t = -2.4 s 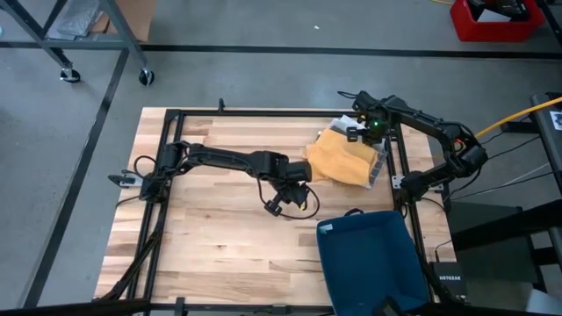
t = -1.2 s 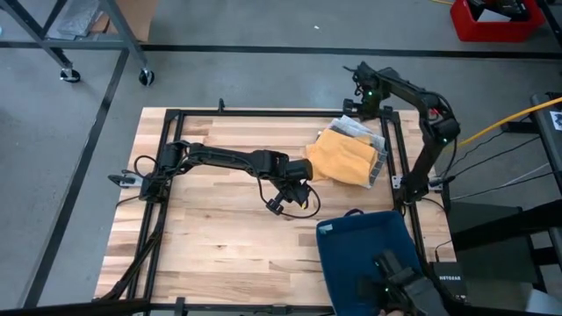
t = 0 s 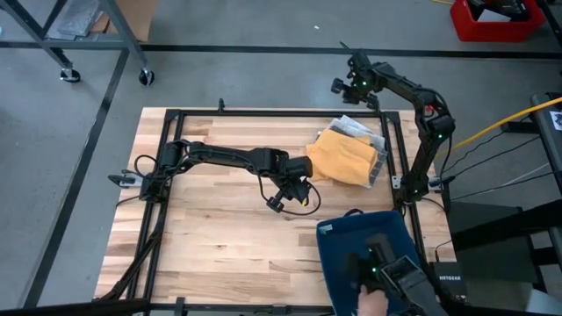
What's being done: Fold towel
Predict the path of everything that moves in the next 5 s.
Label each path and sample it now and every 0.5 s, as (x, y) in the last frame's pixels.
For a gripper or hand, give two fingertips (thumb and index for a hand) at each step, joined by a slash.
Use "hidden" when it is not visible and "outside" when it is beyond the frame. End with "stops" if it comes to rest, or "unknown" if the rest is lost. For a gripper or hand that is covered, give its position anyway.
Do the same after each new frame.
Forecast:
orange towel: (341, 158) (341, 159) (341, 160) (340, 165) (340, 170) stops
dark gray towel: (351, 158) (350, 158) (349, 157) (345, 160) (341, 162) stops
pale blue-white towel: (353, 150) (351, 152) (350, 154) (344, 155) (339, 155) stops
blue plastic bin: (371, 266) (367, 266) (363, 267) (352, 275) (342, 283) (334, 289) (334, 289) (334, 289) (334, 289) (334, 289) (336, 285)
hand on the right: (363, 287)/(379, 291) (356, 297)/(371, 295) (350, 307)/(364, 300) outside outside outside outside outside outside outside outside
robot's left gripper: (298, 196)/(298, 196) (298, 196)/(298, 196) (297, 187)/(297, 187) (294, 182)/(294, 182) (294, 185)/(294, 185) (295, 179)/(295, 179) (291, 173)/(291, 173) (284, 174)/(284, 174) (288, 166)/(288, 166) (310, 169)/(310, 169) (311, 148)/(311, 148)
robot's right gripper: (343, 102)/(344, 103) (347, 127)/(347, 127) (332, 132)/(333, 132) (318, 147)/(318, 147) (301, 143)/(301, 143) (291, 121)/(291, 121) (306, 106)/(306, 106) (326, 144)/(326, 143) (356, 204)/(356, 204) (334, 250)/(334, 250) (334, 265)/(335, 265)

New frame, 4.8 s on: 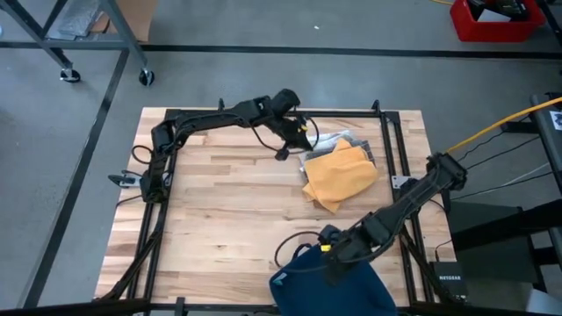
orange towel: (340, 175) (340, 175) (340, 175) (339, 174) (339, 174) (332, 173) (307, 169) (289, 170) (280, 170) stops
dark gray towel: (338, 164) (338, 164) (338, 164) (338, 164) (339, 164) (335, 164) (316, 164) (298, 165) (290, 166) stops
pale blue-white towel: (335, 156) (335, 156) (335, 156) (335, 156) (335, 156) (332, 157) (316, 157) (298, 158) (290, 158) stops
blue plastic bin: (334, 289) (341, 280) (347, 271) (351, 266) (356, 262) stops
robot's left gripper: (312, 152)/(312, 152) (310, 149)/(310, 149) (309, 143)/(309, 143) (316, 155)/(316, 155) (321, 162)/(321, 162) (321, 175)/(321, 175) (294, 166)/(294, 166) (260, 168)/(260, 168) (268, 161)/(268, 161) (252, 147)/(252, 147) (214, 125)/(214, 125)
robot's right gripper: (334, 264)/(335, 264) (356, 250)/(356, 250) (387, 246)/(387, 246) (400, 246)/(400, 245) (379, 238)/(379, 238) (374, 244)/(374, 244) (372, 247)/(372, 247) (360, 237)/(360, 237) (336, 215)/(336, 215) (328, 189)/(328, 189) (359, 150)/(359, 150)

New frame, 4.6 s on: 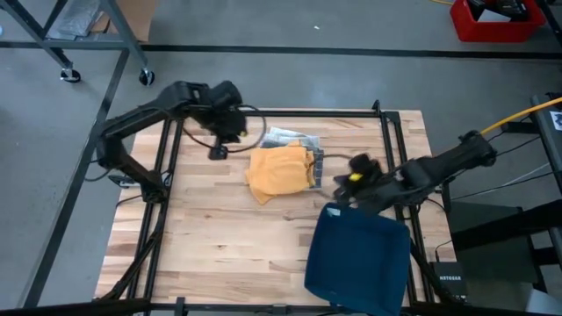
robot's left gripper: (242, 142)/(242, 142) (209, 127)/(209, 127) (214, 144)/(215, 145) (218, 135)/(224, 142) (239, 143)/(245, 148) (249, 153)/(254, 156) (256, 148)/(262, 151) stops
robot's right gripper: (333, 180)/(334, 180) (362, 149)/(362, 149) (358, 157)/(359, 157) (344, 165)/(354, 159) (335, 158)/(347, 156) (329, 154)/(340, 155) (322, 165)/(333, 164) (327, 161)/(337, 160) (324, 172)/(332, 173) (322, 160)/(331, 162) (316, 163)/(325, 164)

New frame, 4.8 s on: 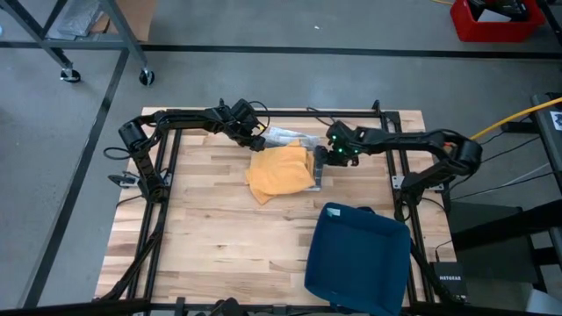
orange towel: (280, 170) (278, 170) (276, 170) (274, 172) (270, 173) (267, 172) (266, 174) (266, 175) (268, 171) stops
dark gray towel: (290, 166) (288, 166) (286, 166) (284, 167) (279, 166) (276, 163) stops
pale blue-white towel: (290, 158) (289, 158) (288, 158) (286, 159) (282, 157) (278, 152) stops
robot's left gripper: (258, 147)/(264, 150) (258, 152)/(264, 154) (260, 153)/(266, 155) (263, 156)/(266, 157) (264, 156)/(265, 157) (262, 149)/(263, 149) (261, 150)/(263, 150) (256, 141)/(261, 143) (258, 131)/(260, 133) (258, 140)/(259, 142) (257, 141)/(258, 143)
robot's right gripper: (320, 163)/(330, 165) (316, 162)/(325, 164) (303, 166)/(312, 170) (299, 167)/(302, 168) (291, 164)/(292, 165) (287, 160)/(288, 160) (290, 161)/(291, 162) (290, 163)/(294, 166) (294, 158)/(298, 161) (307, 149)/(311, 152) (306, 144)/(309, 146)

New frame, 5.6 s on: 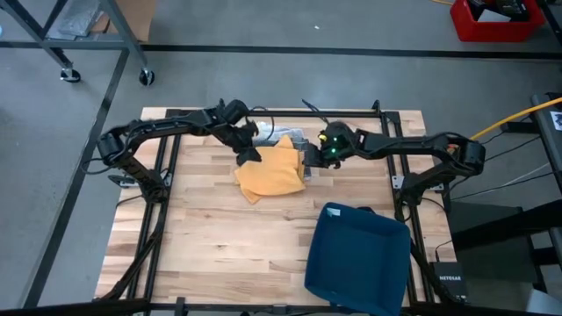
robot's left gripper: (260, 158)/(260, 160) (269, 165)/(269, 168) (275, 162)/(274, 167) stops
robot's right gripper: (303, 164)/(307, 166) (301, 173)/(306, 173) (299, 178)/(303, 179) (296, 178)/(299, 177) (300, 174)/(304, 174) (295, 177)/(299, 177) (292, 163)/(293, 163) (299, 151)/(300, 151) (296, 167)/(299, 166) (297, 153)/(300, 153) (288, 154)/(291, 154)

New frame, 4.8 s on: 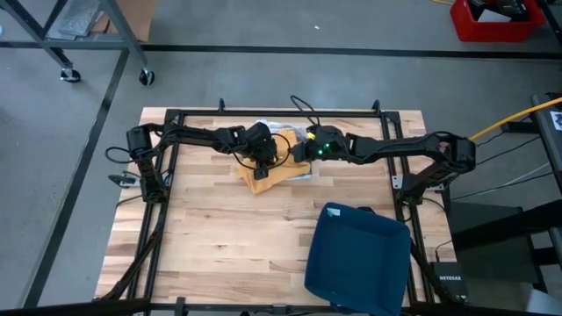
robot's left gripper: (273, 159)/(274, 163) (274, 160)/(274, 165) (274, 161)/(274, 165) (272, 138)/(273, 142) (246, 139)/(247, 143) (240, 137)/(242, 141) (236, 134)/(237, 139) (238, 144)/(244, 152) (245, 146)/(251, 151) (248, 147)/(255, 153) (253, 151)/(259, 157)
robot's right gripper: (289, 150)/(291, 149) (301, 152)/(304, 152) (308, 154)/(311, 154) (305, 149)/(308, 148) (303, 165)/(306, 164) (302, 170)/(310, 168) (302, 170)/(310, 168) (304, 170)/(312, 168) (309, 167)/(318, 167) (305, 169)/(315, 169) (303, 175)/(313, 176)

